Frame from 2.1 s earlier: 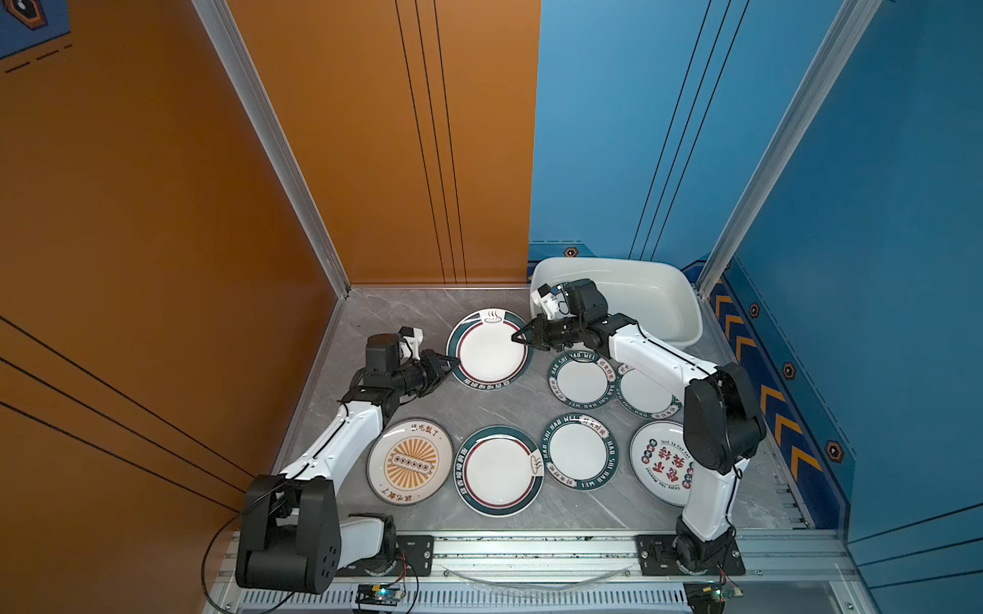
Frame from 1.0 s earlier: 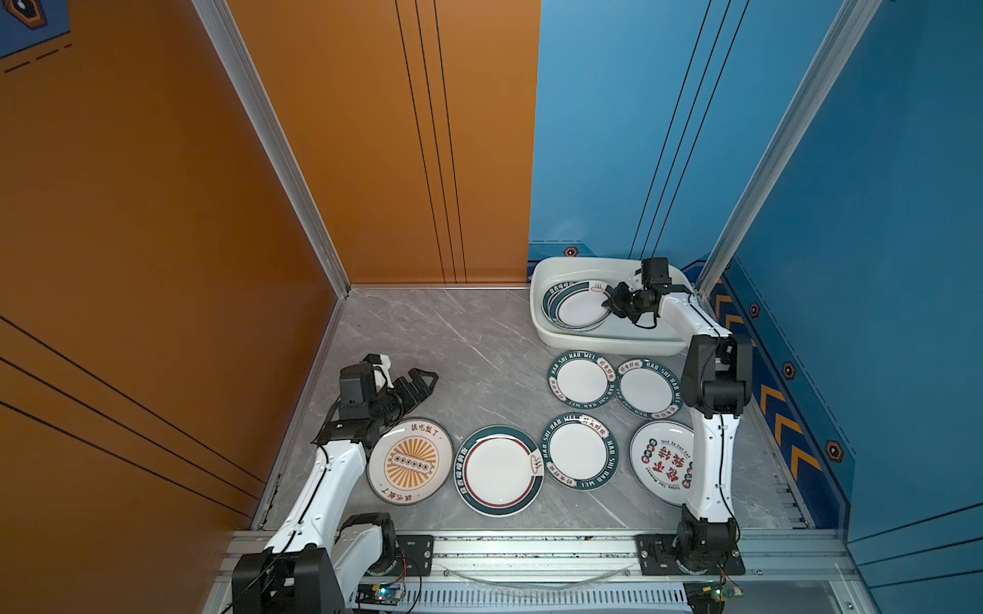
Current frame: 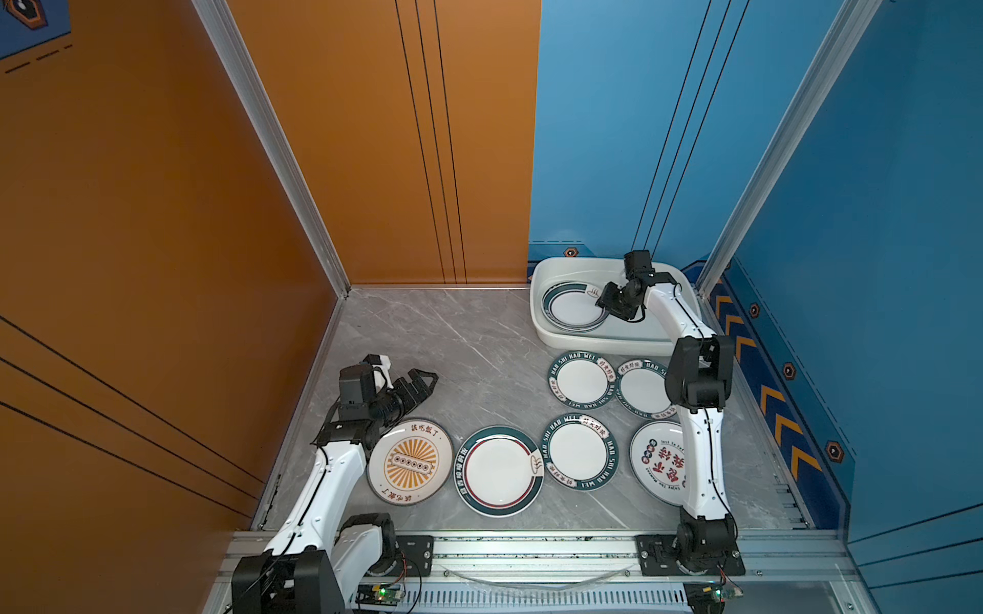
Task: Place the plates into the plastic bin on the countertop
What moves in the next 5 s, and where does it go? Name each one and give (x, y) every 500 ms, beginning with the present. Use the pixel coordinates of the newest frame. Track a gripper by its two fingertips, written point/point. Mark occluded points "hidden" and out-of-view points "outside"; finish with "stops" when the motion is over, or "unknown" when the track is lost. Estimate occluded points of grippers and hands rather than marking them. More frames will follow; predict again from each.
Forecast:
green-rimmed lettered plate: (582, 379) (582, 379) (582, 379) (582, 379) (582, 379) (582, 379) (582, 379) (580, 382) (579, 386) (568, 394) (552, 389)
robot's left gripper: (414, 398)/(436, 377) (422, 398)/(446, 379) (443, 397)/(471, 382) (496, 393)/(524, 384) (517, 393)/(543, 384) (530, 383)/(550, 375) (547, 380)/(558, 375) (554, 379)/(557, 378) (555, 380)/(556, 379) (538, 391)/(539, 390) (518, 383)/(519, 382)
robot's right gripper: (596, 304)/(610, 311) (594, 305)/(610, 310) (607, 305)/(625, 309) (620, 349)/(639, 354) (624, 343)/(643, 349) (625, 342)/(643, 348) (625, 342)/(643, 348) (624, 342)/(642, 348) (624, 342)/(642, 348) (622, 343)/(639, 349) (599, 346)/(615, 352)

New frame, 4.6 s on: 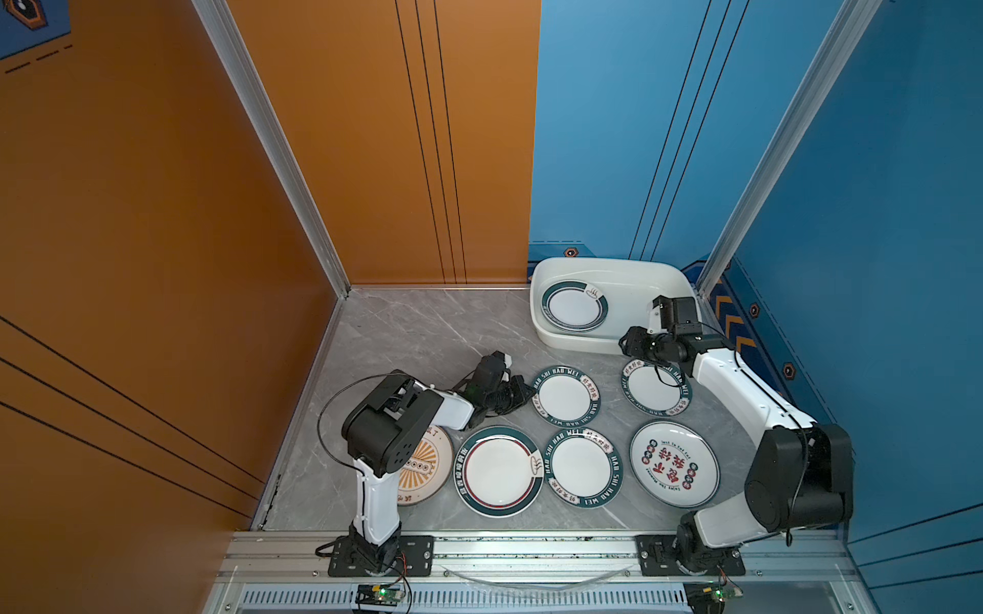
green-rimmed lettered plate: (565, 396) (550, 388) (541, 386) (538, 384) (538, 378) (547, 356) (601, 308) (643, 298) (645, 310) (644, 317) (642, 320)
robot's left gripper: (534, 391)/(535, 391) (515, 383)/(517, 382) (507, 383)/(508, 382) (505, 380)/(506, 379) (505, 373)/(506, 372) (502, 374)/(508, 370) (479, 372)/(502, 362) (463, 380)/(486, 369) stops
robot's right gripper: (620, 343)/(637, 349) (597, 348)/(612, 354) (581, 365)/(593, 371) (566, 371)/(575, 376) (559, 377)/(562, 379) (560, 362)/(561, 363) (621, 310)/(622, 312) (660, 304)/(661, 305) (662, 311)/(663, 312) (662, 318)/(665, 321) (670, 325)/(678, 332)

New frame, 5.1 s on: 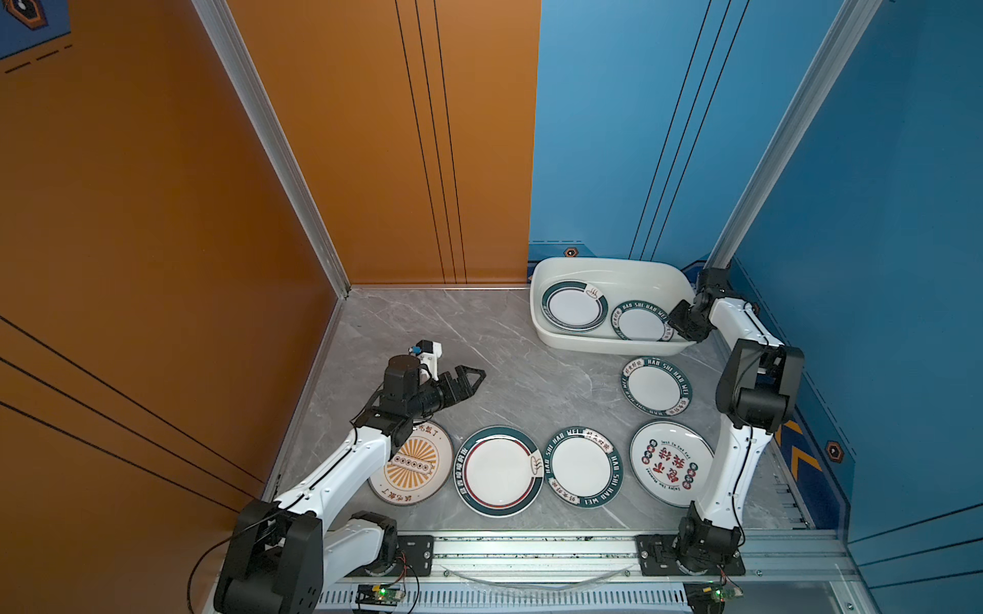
green-rimmed lettered plate: (656, 385) (656, 385) (656, 385) (656, 385) (656, 385) (656, 385) (656, 385) (657, 385) (647, 387) (602, 387) (548, 387)
robot's left gripper: (460, 386)/(484, 374) (491, 395)/(517, 389) (538, 398)/(567, 396) (590, 397)/(618, 394) (609, 394)/(633, 388) (618, 392)/(634, 388) (623, 388)/(632, 384) (627, 385)/(629, 384) (617, 384)/(619, 383) (571, 387)/(572, 386) (516, 389)/(518, 388)
robot's right gripper: (671, 325)/(679, 332) (661, 298)/(672, 305) (648, 337)/(663, 344) (654, 348)/(670, 356) (655, 348)/(671, 356) (656, 347)/(672, 355) (656, 347)/(671, 356) (655, 348)/(671, 357) (656, 347)/(671, 356) (651, 345)/(667, 354) (629, 343)/(642, 350)

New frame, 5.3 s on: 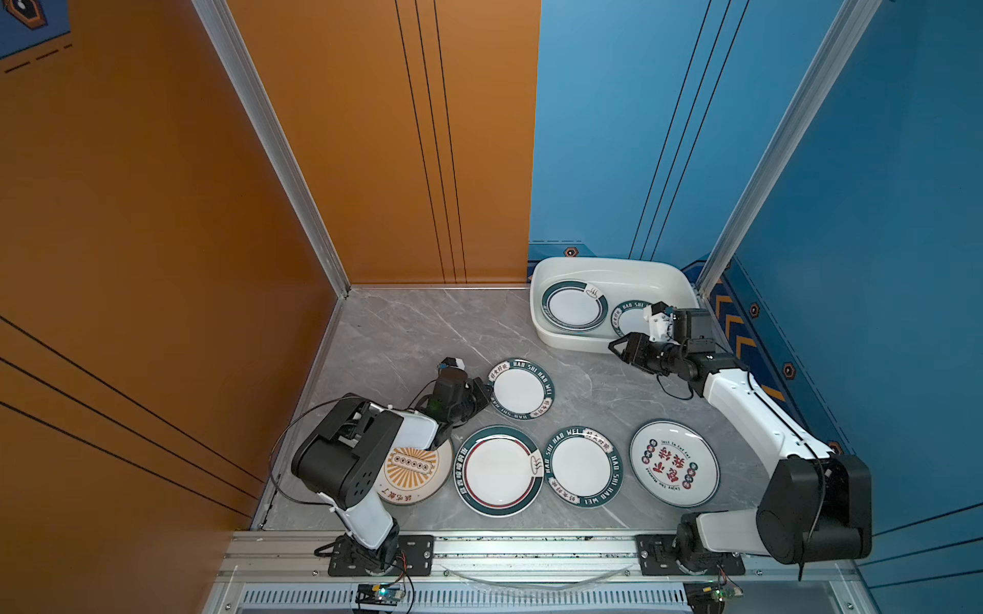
green-rimmed lettered plate: (519, 388) (509, 377) (508, 372) (511, 370) (515, 361) (518, 352) (589, 316) (637, 312) (649, 318) stops
robot's left gripper: (492, 390)/(493, 389) (473, 378)/(474, 377) (474, 376)/(475, 375) (478, 369)/(479, 368) (478, 363)/(480, 362) (469, 370)/(484, 359) (428, 381)/(454, 363) (391, 409)/(415, 383) (387, 413)/(408, 386) stops
robot's right gripper: (609, 347)/(622, 353) (579, 352)/(592, 359) (548, 356)/(559, 362) (529, 360)/(536, 364) (530, 360)/(532, 361) (533, 352)/(534, 353) (609, 314)/(610, 315) (659, 305)/(661, 306) (670, 317)/(672, 319) (670, 319)/(671, 321) (667, 326)/(673, 332)

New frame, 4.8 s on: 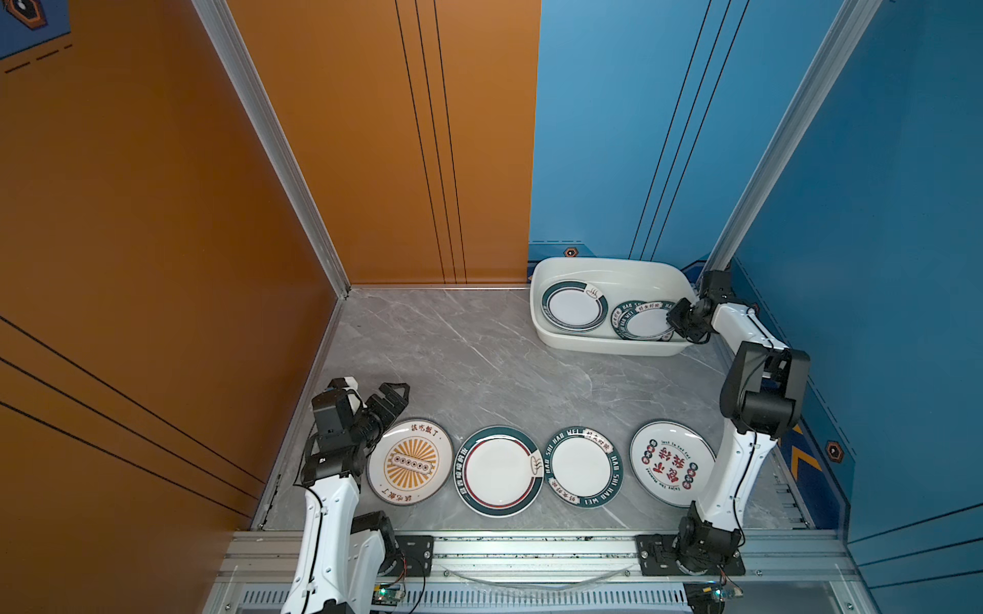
orange sunburst plate: (410, 461) (410, 461) (410, 461) (410, 461) (410, 461) (410, 461) (410, 461) (410, 461) (408, 461) (414, 446) (435, 405)
robot's right gripper: (668, 322)/(673, 326) (667, 325)/(675, 332) (667, 324)/(676, 332) (666, 318)/(677, 325) (544, 309)/(557, 313) (474, 402)/(487, 401) (451, 421)/(464, 419) (440, 436)/(451, 434) (436, 441)/(440, 441) (436, 437)/(437, 437) (464, 391)/(465, 392)

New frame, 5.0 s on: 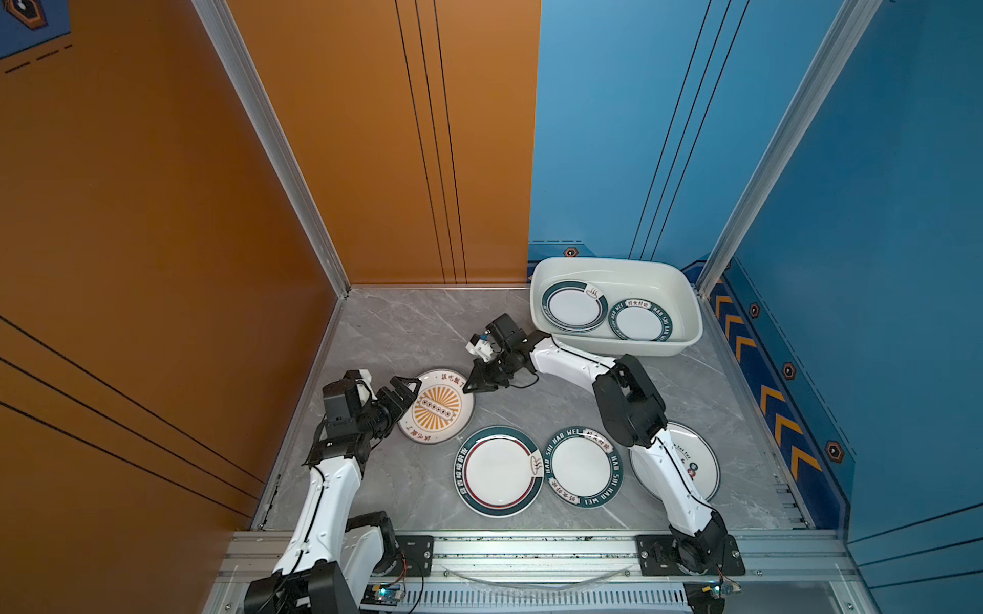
orange sunburst plate: (435, 405) (451, 370) (460, 374) (465, 370) (472, 368) (484, 354) (519, 327) (581, 295) (585, 302) stops
robot's left gripper: (401, 408)/(420, 382) (411, 399)/(430, 375) (429, 383)/(437, 372) (443, 369)/(444, 368) (452, 369)/(453, 367) (456, 371)/(462, 362) (452, 377)/(468, 363) (449, 396)/(470, 384) (450, 400)/(472, 388) (451, 403)/(473, 391) (450, 411)/(476, 400)
robot's right gripper: (464, 391)/(465, 392) (486, 347)/(487, 347) (493, 366)/(494, 367) (496, 363)/(497, 363) (489, 369)/(493, 372) (491, 361)/(493, 363) (537, 326)/(539, 327) (599, 295)/(601, 297) (598, 304)/(600, 306) stops

